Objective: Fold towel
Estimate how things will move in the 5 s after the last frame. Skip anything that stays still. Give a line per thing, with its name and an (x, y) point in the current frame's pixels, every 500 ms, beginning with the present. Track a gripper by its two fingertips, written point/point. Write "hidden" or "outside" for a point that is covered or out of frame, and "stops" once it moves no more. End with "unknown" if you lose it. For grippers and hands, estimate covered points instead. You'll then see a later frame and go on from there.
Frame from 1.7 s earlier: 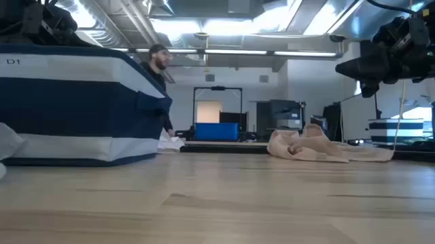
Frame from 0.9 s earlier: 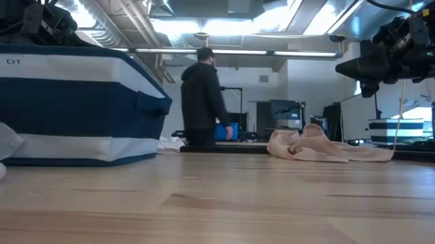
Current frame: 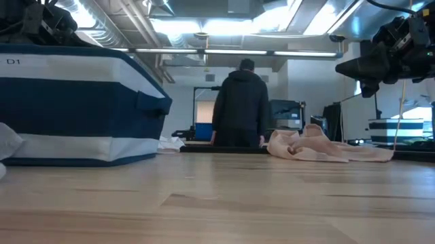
blue and white striped basket: (80, 105) (80, 105) (80, 105) (80, 105) (80, 105) (80, 105) (80, 105) (80, 104) (81, 102) (110, 105) (176, 111)
robot's left gripper: (115, 57)/(115, 56) (115, 57)/(115, 56) (116, 54)/(115, 53) (115, 34)/(115, 33) (115, 26)/(115, 25) (143, 8)/(143, 7) (153, 59)/(154, 59) (137, 97)/(135, 99) (132, 117)/(131, 117) (154, 95)/(154, 95) (204, 70)/(204, 70)
robot's right gripper: (336, 72)/(336, 72) (336, 72)/(336, 72) (336, 72)/(335, 72) (333, 72)/(332, 72) (331, 67)/(331, 67) (332, 61)/(332, 61) (331, 67)/(331, 68) (332, 70)/(332, 71) stops

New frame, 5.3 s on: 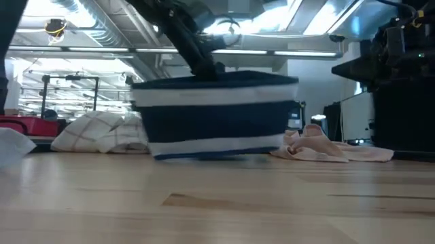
blue and white striped basket: (215, 115) (220, 118) (226, 122) stops
plain white towel: (12, 146) (12, 146) (12, 146) (12, 146) (12, 146) (12, 146) (12, 146) (12, 146) (16, 134) (37, 78) (95, 114)
robot's left gripper: (224, 90)/(224, 90) (227, 104)/(227, 106) (220, 61)/(224, 67) (147, 31)/(144, 24) outside outside outside outside outside outside outside
robot's right gripper: (331, 72)/(331, 72) (331, 75)/(331, 75) (331, 75)/(332, 77) (336, 53)/(333, 60) (338, 54)/(333, 61) (339, 50)/(334, 57) (338, 50)/(334, 57) (338, 51)/(334, 58) (345, 26)/(338, 36) (332, 9)/(324, 21) (287, 15)/(282, 26)

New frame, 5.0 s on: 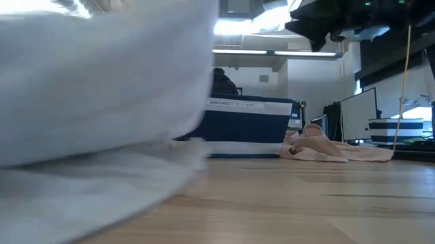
plain white towel: (95, 114) (197, 136) (207, 136) (211, 131) (230, 112) (242, 95) (254, 78) (259, 78) (260, 82) (251, 91) (197, 119)
robot's left gripper: outside outside outside outside outside outside outside outside outside outside (10, 46)/(10, 45)
robot's right gripper: (287, 15)/(282, 26) (287, 23)/(272, 45) (261, 53)/(255, 72) (232, 69)/(233, 78) (277, 7)/(276, 8) outside outside outside outside outside (254, 31)/(253, 31)

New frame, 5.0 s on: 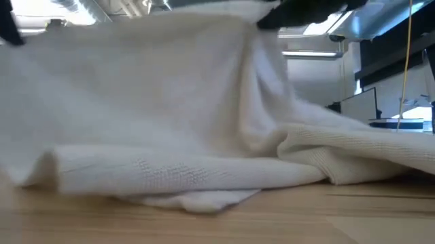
plain white towel: (197, 119) (184, 155) (186, 161) (189, 167) (193, 168) (198, 167) (203, 165) (207, 163) (207, 163) (207, 163) (221, 142)
robot's left gripper: (10, 46)/(10, 45) (11, 61)/(11, 61) (11, 64)/(5, 51) (105, 32)/(101, 10) (178, 38)/(178, 24) (241, 17)/(245, 2) (275, 63)/(281, 52) (282, 99)/(286, 93) (293, 117)/(297, 112) (283, 121)/(283, 121) (216, 45)/(216, 45)
robot's right gripper: (254, 31)/(253, 31) (236, 87)/(233, 84) (383, 75)/(357, 80) outside (382, 116)/(375, 127) (319, 64)/(318, 65) (312, 92)/(311, 93) (323, 84)/(322, 84) (322, 83)/(321, 84) (325, 91)/(323, 91) (312, 74)/(311, 74)

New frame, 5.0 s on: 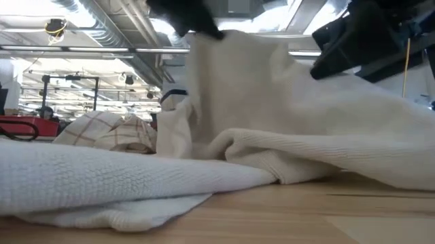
plain white towel: (221, 142) (207, 161) (207, 159) (207, 159) (207, 159) (211, 155) (214, 152) (217, 148) stops
robot's left gripper: (216, 45)/(216, 45) (172, 124)/(170, 124) (226, 72)/(231, 55) (198, 120)/(202, 106) (206, 120)/(206, 120) (151, 16)/(150, 16) (128, 79)/(128, 79) (113, 78)/(113, 78) (122, 75)/(122, 75) (135, 57)/(135, 57) (135, 58)/(135, 58)
robot's right gripper: (312, 74)/(311, 74) (315, 115)/(299, 113) (324, 116)/(301, 114) (325, 117)/(302, 116) (322, 116)/(300, 114) (301, 62)/(280, 71) (261, 73)/(247, 79) (385, 56)/(343, 79) (207, 76)/(201, 84) (203, 86)/(187, 101) (193, 112)/(186, 116)

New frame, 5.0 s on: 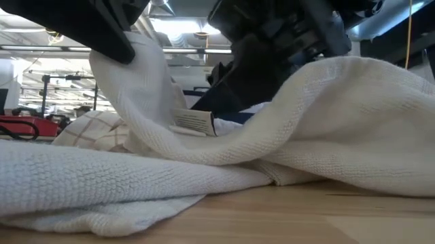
plain white towel: (217, 146) (217, 146) (217, 145) (217, 147) (217, 148) (217, 150) (217, 150) (217, 152) (217, 132) (217, 122) (203, 124)
robot's left gripper: (135, 58)/(135, 58) (129, 55)/(129, 55) (155, 32)/(155, 32) (143, 55)/(143, 55) (88, 95)/(85, 95) (96, 99)/(86, 80) (125, 119)/(129, 104) (151, 123)/(151, 123) (172, 3)/(172, 2) outside outside
robot's right gripper: (193, 112)/(186, 116) (191, 116)/(186, 119) (179, 116)/(171, 123) (168, 94)/(162, 101) (194, 126)/(190, 129) (202, 134)/(194, 136) (208, 141)/(200, 140) (212, 135)/(204, 134) (359, 42)/(315, 64) outside/(396, 124) (399, 155)/(367, 133)

